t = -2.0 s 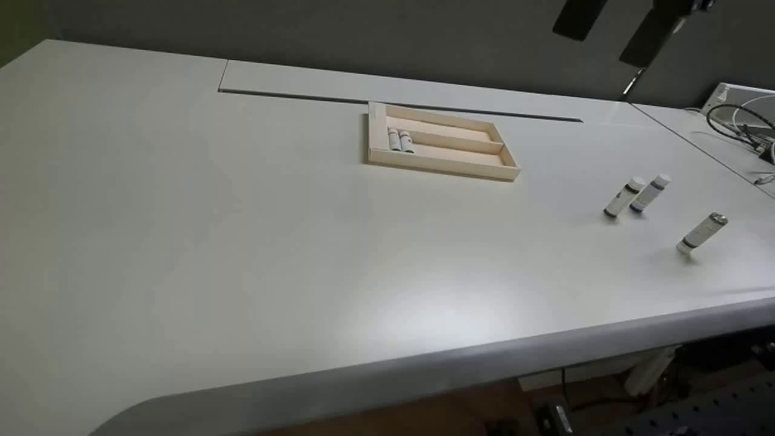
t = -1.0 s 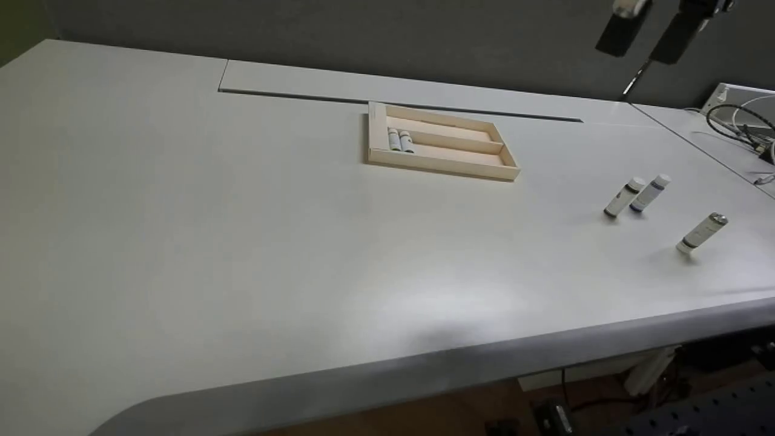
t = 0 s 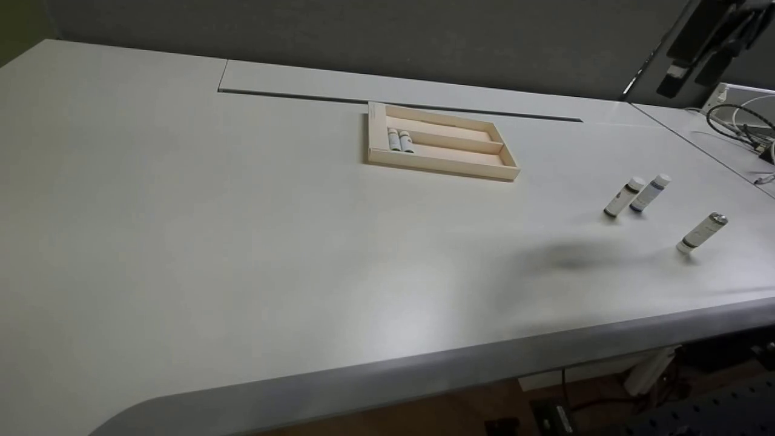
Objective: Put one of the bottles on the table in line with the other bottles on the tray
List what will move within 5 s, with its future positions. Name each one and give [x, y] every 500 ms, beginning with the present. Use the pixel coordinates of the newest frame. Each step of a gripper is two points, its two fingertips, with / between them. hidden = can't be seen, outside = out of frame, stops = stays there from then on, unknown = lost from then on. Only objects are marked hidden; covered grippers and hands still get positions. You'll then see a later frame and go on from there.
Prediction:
small white paint bottle with dark bands: [624, 197] [624, 197] [624, 197] [624, 197] [624, 197] [624, 197] [621, 184] [596, 150] [548, 126] [500, 101] [495, 99]
gripper: [701, 82]/[667, 93] [690, 88]/[659, 99] [672, 141]/[646, 154] [662, 160]/[640, 175] [649, 171]/[631, 186] [634, 182]/[626, 189] [636, 182]/[630, 185] [609, 127]/[601, 127] [559, 76]/[550, 74] [505, 88]/[495, 86] [506, 87]/[496, 84]

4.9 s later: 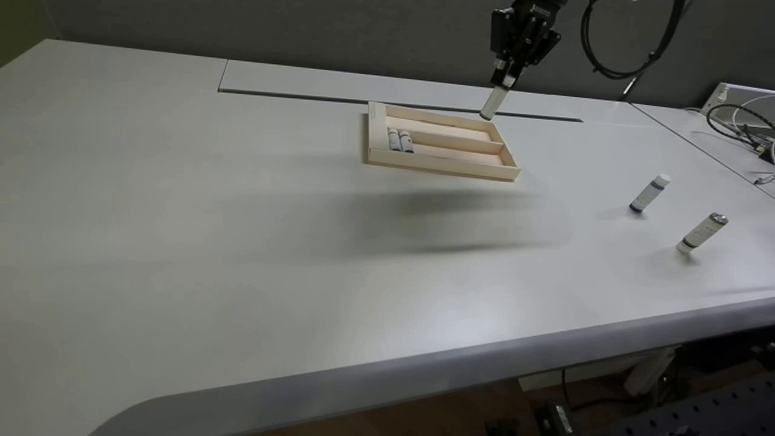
small white paint bottle with dark bands: [498, 98] [487, 104] [452, 119] [443, 125] [434, 132] [433, 136] [430, 139] [447, 145] [463, 153] stops
gripper: [506, 86]/[496, 84] [496, 93]/[486, 91] [460, 109]/[451, 106] [445, 112]/[435, 108] [441, 124]/[432, 121] [441, 131]/[431, 127] [443, 128]/[416, 117] [445, 123]/[411, 111] [469, 122]/[433, 111] [517, 136]/[479, 125] [522, 151]/[501, 145]

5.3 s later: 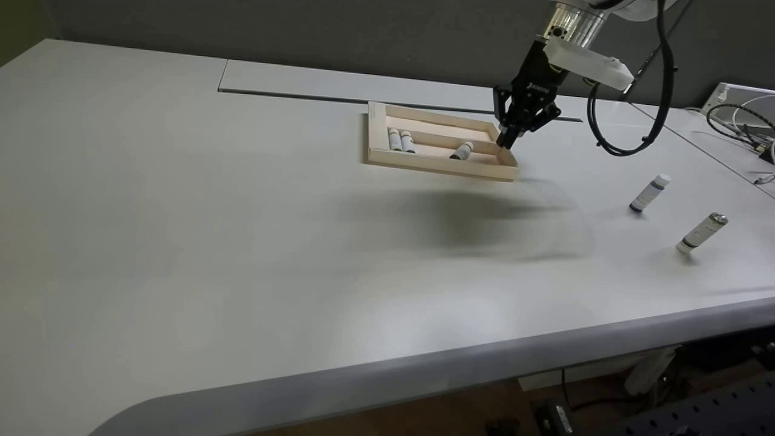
small white paint bottle with dark bands: [463, 153] [463, 153] [462, 152] [456, 151] [448, 149] [439, 148] [431, 147] [430, 147] [430, 147] [421, 145] [411, 144]
gripper: [506, 147]/[500, 145] [497, 159]/[497, 159] [481, 155]/[481, 155] [465, 148]/[464, 148] [455, 146]/[455, 146] [448, 147]/[448, 147] [439, 144]/[438, 144] [437, 144]/[437, 144] [442, 152]/[441, 152] [423, 150]/[423, 150] [408, 142]/[408, 141]

